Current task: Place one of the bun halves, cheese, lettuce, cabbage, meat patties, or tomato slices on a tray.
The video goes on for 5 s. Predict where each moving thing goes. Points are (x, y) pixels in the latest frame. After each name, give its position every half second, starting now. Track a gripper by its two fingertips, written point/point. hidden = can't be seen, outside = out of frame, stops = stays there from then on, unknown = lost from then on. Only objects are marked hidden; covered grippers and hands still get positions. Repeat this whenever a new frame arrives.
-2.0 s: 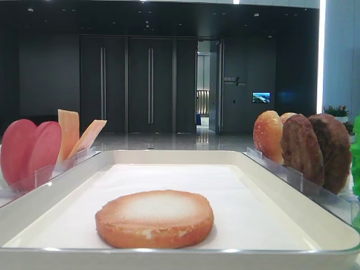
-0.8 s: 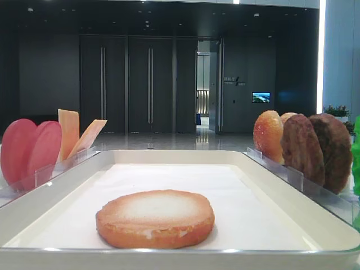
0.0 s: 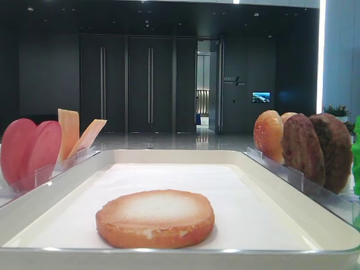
green lettuce leaf: (357, 163) (357, 163) (357, 163) (357, 163) (357, 163) (357, 163) (357, 161) (357, 159) (357, 158) (353, 143) (346, 115)

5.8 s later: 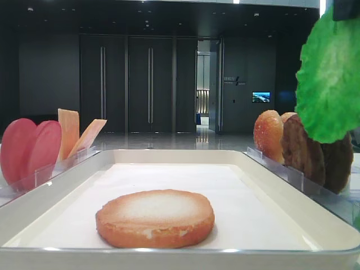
green lettuce leaf: (335, 73) (246, 31) (132, 21) (78, 46) (70, 87) (105, 133) (106, 163) (126, 185) (135, 190) (144, 195) (148, 200)
toasted bottom bun half: (155, 219) (155, 219) (155, 219) (155, 219) (155, 219) (155, 219) (155, 219) (155, 219) (158, 219) (161, 219) (162, 219)
black robot gripper: (342, 19)/(349, 22) outside outside outside (101, 30)/(113, 48) (126, 74)/(138, 89) (133, 108)/(146, 120) (155, 134)/(169, 141) (167, 144)/(184, 152) (161, 141)/(197, 163) (163, 138)/(215, 168)

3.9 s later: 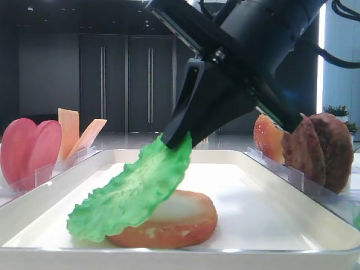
green lettuce leaf: (134, 190) (142, 194) (148, 199) (148, 205) stops
black robot gripper: (168, 144)/(182, 151) (162, 141)/(195, 162) (161, 138)/(211, 169) (175, 134)/(238, 165) (210, 116)/(261, 139) (251, 94)/(283, 107) (292, 72)/(306, 75) outside outside outside outside

